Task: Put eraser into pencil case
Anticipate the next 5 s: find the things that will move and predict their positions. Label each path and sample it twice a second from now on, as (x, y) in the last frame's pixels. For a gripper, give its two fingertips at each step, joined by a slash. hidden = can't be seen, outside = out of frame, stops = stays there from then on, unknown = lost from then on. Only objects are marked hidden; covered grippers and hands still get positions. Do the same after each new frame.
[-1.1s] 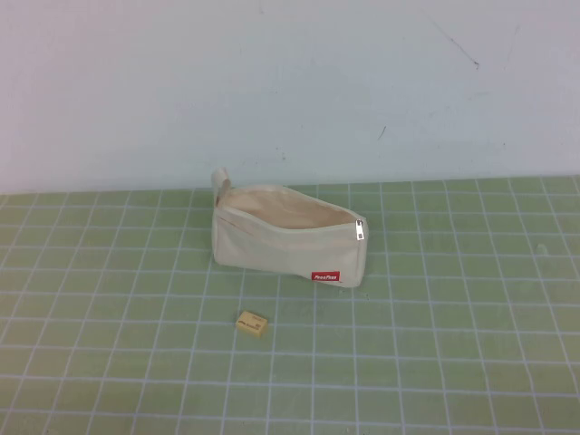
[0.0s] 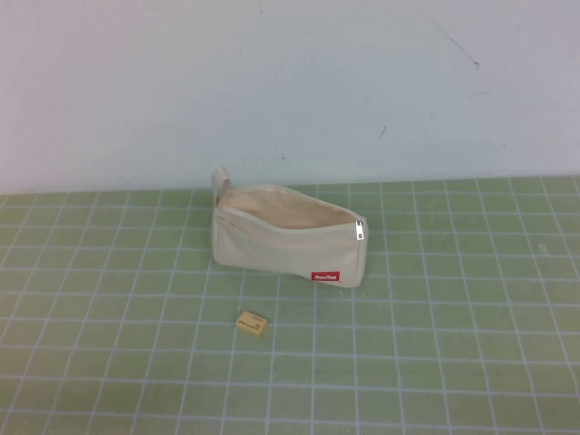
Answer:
robot's left gripper: outside outside outside (137, 272)/(137, 272) (240, 302)/(262, 310) (249, 310)/(278, 321) (247, 321)/(273, 331) (258, 324)/(279, 330) (314, 185)/(335, 192) (295, 189)/(322, 199) (240, 17)/(241, 18)

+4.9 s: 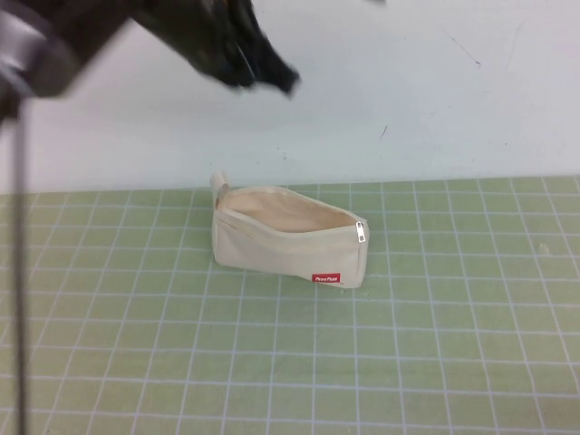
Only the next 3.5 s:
robot's left gripper: (268, 73)/(269, 73) outside outside outside outside outside stops

